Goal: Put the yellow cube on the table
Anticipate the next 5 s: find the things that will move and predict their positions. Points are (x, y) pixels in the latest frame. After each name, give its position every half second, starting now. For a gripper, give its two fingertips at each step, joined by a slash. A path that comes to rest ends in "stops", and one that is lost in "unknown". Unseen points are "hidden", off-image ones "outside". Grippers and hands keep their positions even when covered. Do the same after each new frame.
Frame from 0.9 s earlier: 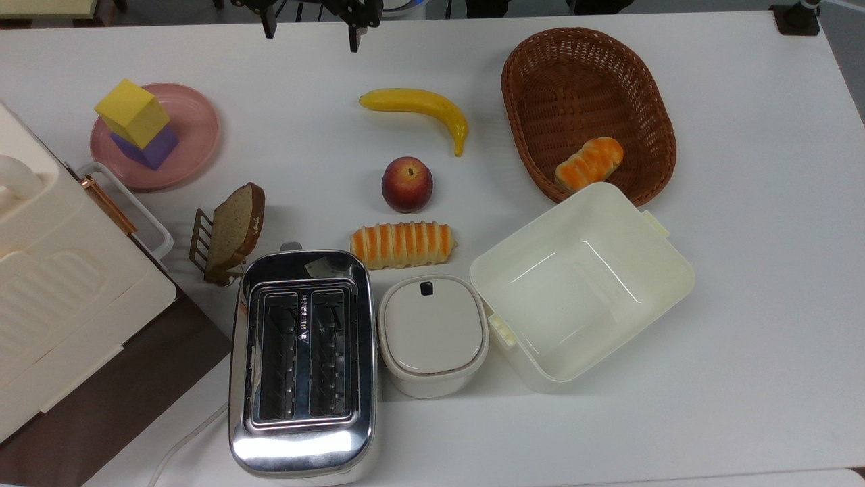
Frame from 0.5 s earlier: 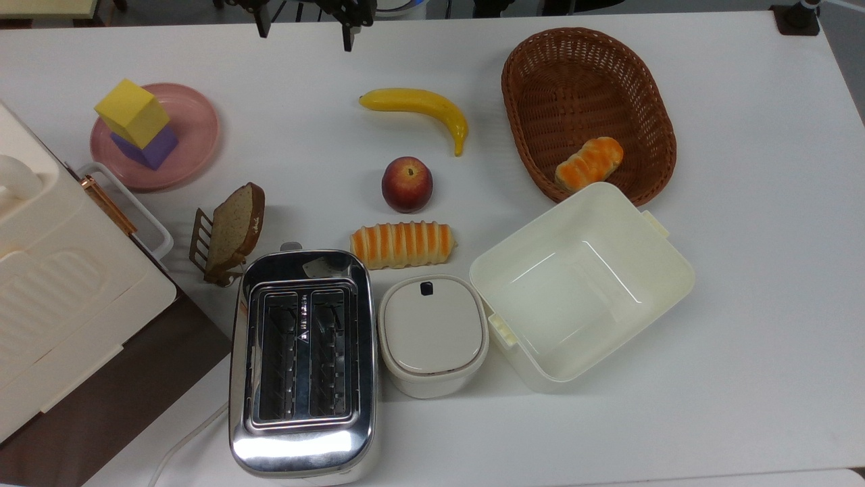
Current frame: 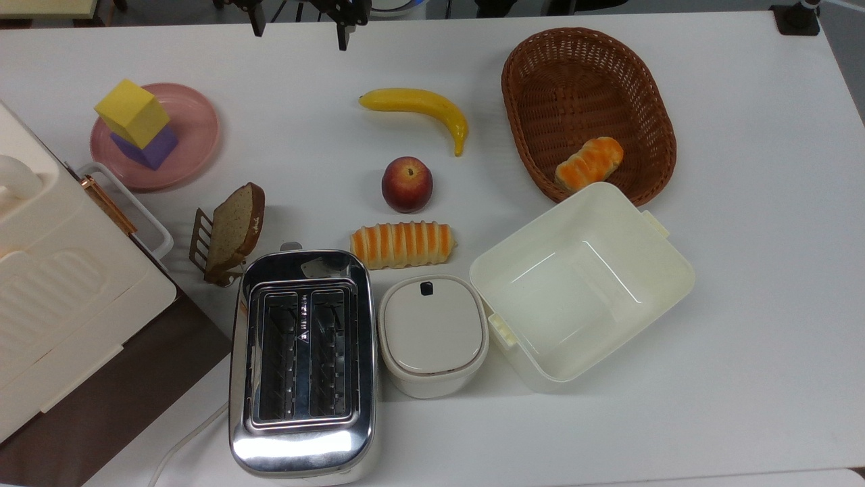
gripper: (264, 29)/(340, 42) (263, 29)/(339, 42) (249, 24)/(324, 39) outside/(298, 17) (145, 27)/(195, 56) (112, 43)/(155, 76) (106, 58)/(147, 92) (105, 78)/(145, 112) (102, 77)/(142, 112) (106, 85)/(145, 120) (110, 91)/(147, 124)

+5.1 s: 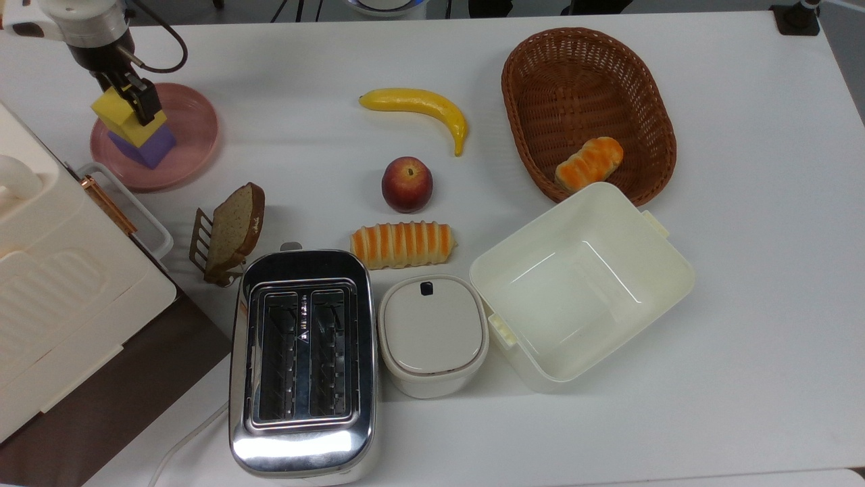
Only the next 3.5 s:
yellow cube: (130, 114) (129, 114) (170, 128) (247, 145) stops
gripper: (110, 93)/(146, 124) (117, 101)/(142, 122) (160, 115)/(189, 133) (233, 135)/(266, 150) (225, 127)/(281, 151) (204, 78)/(265, 107) (277, 31)/(348, 53) (296, 31)/(368, 50)

